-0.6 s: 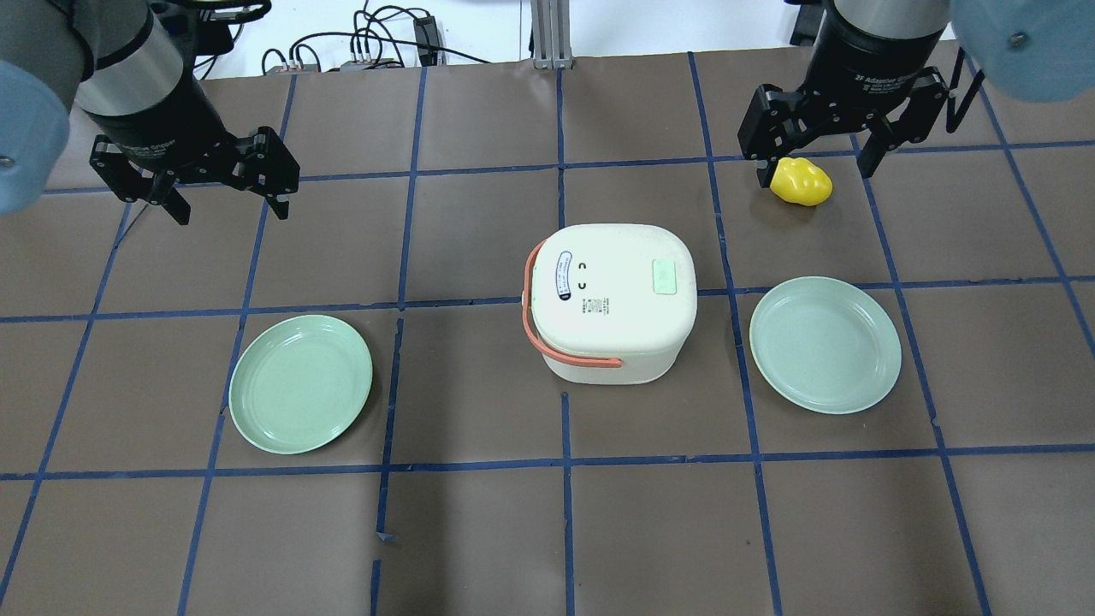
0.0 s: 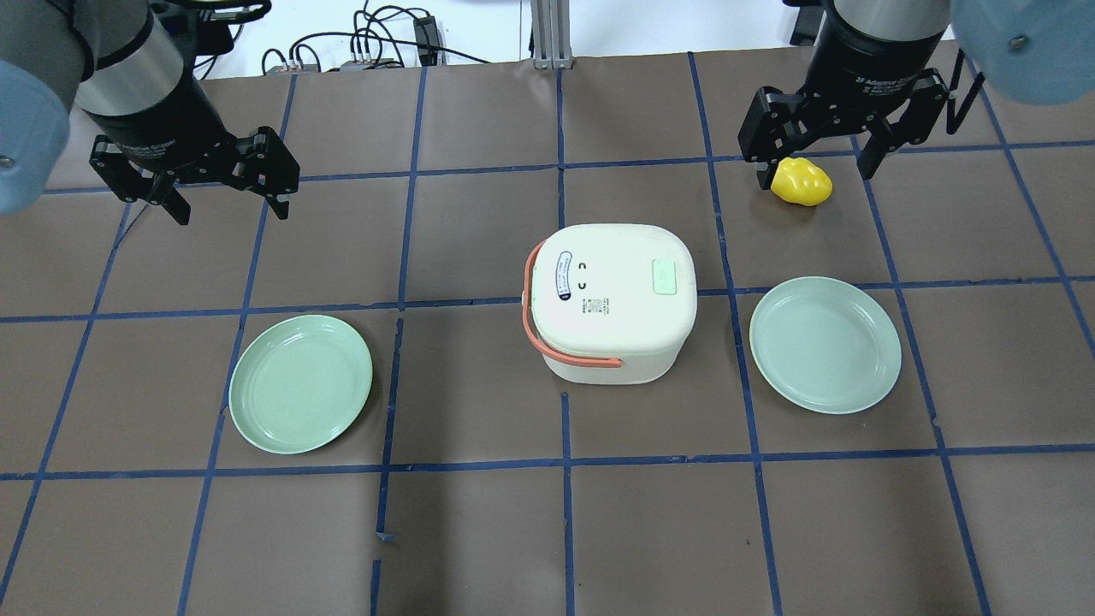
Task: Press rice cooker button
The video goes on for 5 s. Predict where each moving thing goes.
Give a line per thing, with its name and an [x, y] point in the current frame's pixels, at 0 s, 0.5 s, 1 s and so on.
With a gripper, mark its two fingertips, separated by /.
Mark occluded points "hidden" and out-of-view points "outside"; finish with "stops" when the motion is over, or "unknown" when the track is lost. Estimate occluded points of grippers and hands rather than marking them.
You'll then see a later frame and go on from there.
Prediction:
robot's right gripper: [767, 181]/[861, 172] [767, 182]/[860, 173] [765, 181]/[858, 172] [754, 178]/[847, 172] [754, 178]/[846, 172] [754, 176]/[847, 171] [756, 175]/[842, 171] [770, 166]/[817, 165] [740, 188]/[743, 189] [674, 231]/[676, 231] [666, 247]/[667, 247]

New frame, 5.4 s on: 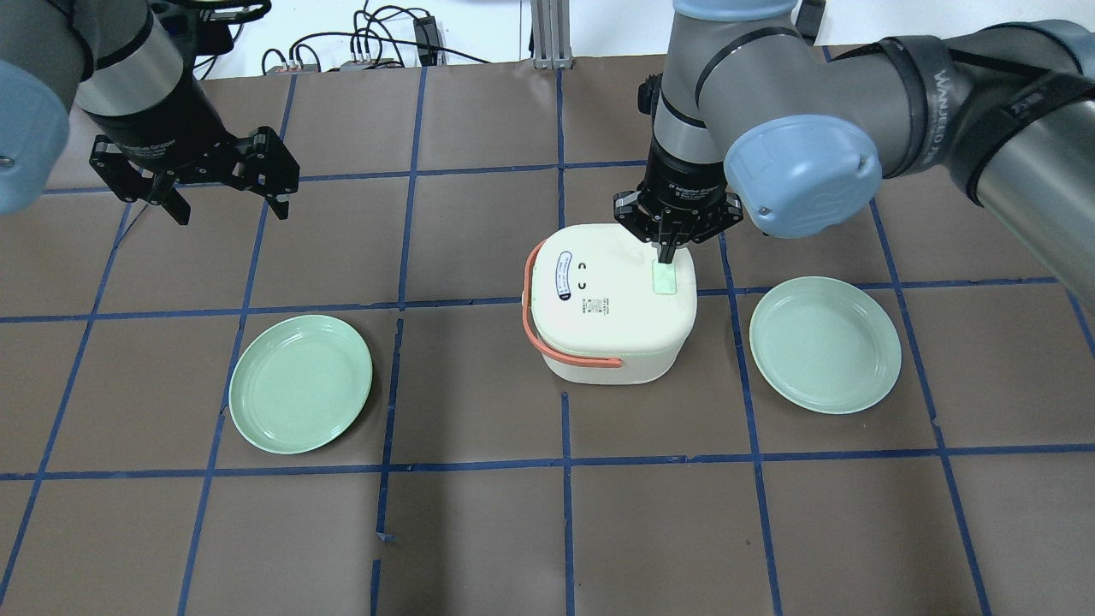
white rice cooker lid: [614, 287] [614, 287] [614, 287] [616, 287] [616, 287] [547, 252] stops
robot's right gripper: [666, 254]/[667, 254] [667, 266]/[667, 266] [665, 274]/[667, 274] [665, 277]/[666, 277] [663, 255]/[667, 255] [688, 181]/[713, 183] [720, 161]/[809, 159] [743, 168]/[832, 163] [736, 173]/[824, 170] stops

